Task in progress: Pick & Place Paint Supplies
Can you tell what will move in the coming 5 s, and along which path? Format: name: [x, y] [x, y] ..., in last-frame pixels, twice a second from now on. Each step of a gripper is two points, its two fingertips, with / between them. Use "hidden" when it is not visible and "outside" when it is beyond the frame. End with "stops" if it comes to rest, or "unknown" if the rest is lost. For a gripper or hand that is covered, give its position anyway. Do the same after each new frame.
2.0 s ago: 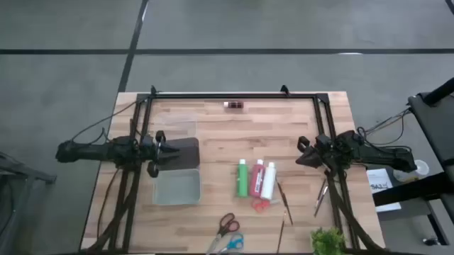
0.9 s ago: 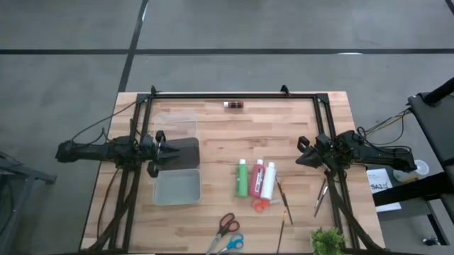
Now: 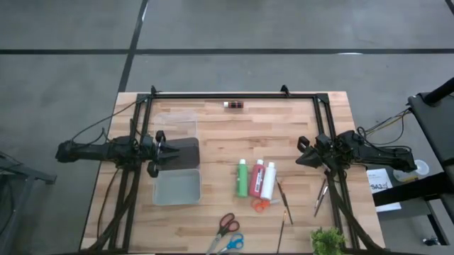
robot's right gripper: [296, 162]/[296, 162] [296, 162]/[296, 162] [296, 162]/[296, 162] [296, 162]/[296, 162] [296, 162]/[296, 162] [296, 162]/[296, 162] [294, 154]/[294, 154] [308, 138]/[308, 138] [292, 123]/[292, 123] [259, 129]/[259, 128] [240, 128]/[240, 128]

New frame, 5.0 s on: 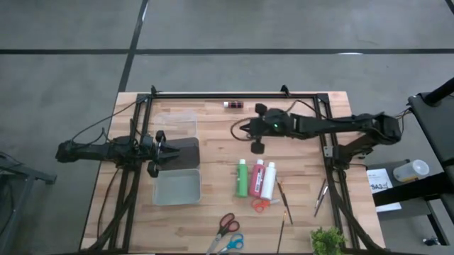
robot's right gripper: [240, 128]/[240, 128] [231, 120]/[231, 120] [234, 116]/[234, 115] [237, 109]/[237, 107] [236, 106]/[237, 96] [235, 104]/[237, 95] [234, 104]/[235, 95] [235, 109]/[237, 101] [238, 112]/[239, 103] stops

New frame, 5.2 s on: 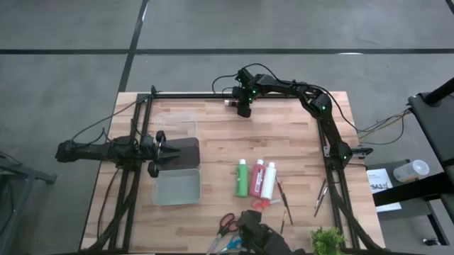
small dark brown paint bottle: [235, 104] [231, 101] [216, 110] [200, 122] [196, 121] [190, 121] [185, 122] [184, 125] [185, 126] [182, 130] [180, 135]
robot's right gripper: [237, 109]/[238, 104] [234, 104]/[235, 100] [220, 116]/[221, 111] [203, 130]/[203, 124] [192, 130]/[192, 124] [188, 127]/[189, 122] [187, 130]/[189, 125] [188, 132]/[189, 127] [188, 133]/[190, 128] stops

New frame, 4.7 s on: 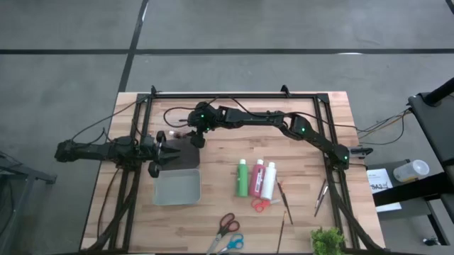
robot's right gripper: [187, 135]/[189, 128] [187, 138]/[188, 129] [196, 145]/[195, 135] [234, 150]/[235, 139] [262, 148]/[268, 140] [274, 163]/[282, 159] [271, 170]/[280, 166] [271, 174]/[281, 172] [268, 174]/[277, 173] [265, 175]/[274, 174] [264, 175]/[273, 174]

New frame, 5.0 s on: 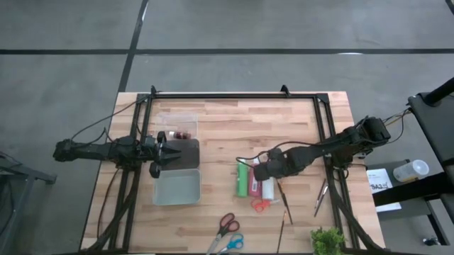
white paint bottle: [268, 181] [268, 181] [269, 181] [270, 181] [271, 181] [271, 177] [266, 160] [249, 142] [226, 132] [201, 125] [182, 119]
robot's right gripper: [264, 175]/[273, 174] [263, 175]/[274, 173] [262, 175]/[275, 173] [262, 178]/[275, 175] [265, 177]/[273, 176] [265, 173]/[273, 171] [260, 155]/[267, 150] [241, 139]/[246, 131] [216, 131]/[219, 121] [190, 124]/[191, 114] [178, 123]/[177, 113]

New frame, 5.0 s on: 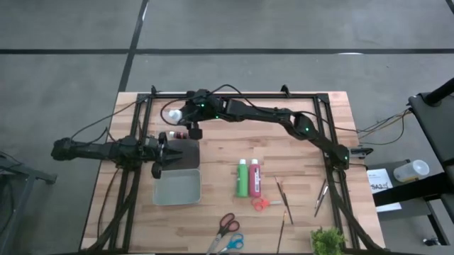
white paint bottle: [182, 119] [184, 120] [186, 120] [192, 123] stops
robot's right gripper: [178, 123]/[177, 113] [176, 124]/[176, 115] [180, 127]/[180, 118] [185, 130]/[186, 119] [185, 130]/[186, 118] [183, 127]/[183, 113] [183, 125]/[183, 111] [188, 127]/[188, 112] [215, 135]/[217, 121] [243, 144]/[250, 135] [256, 159]/[267, 152]

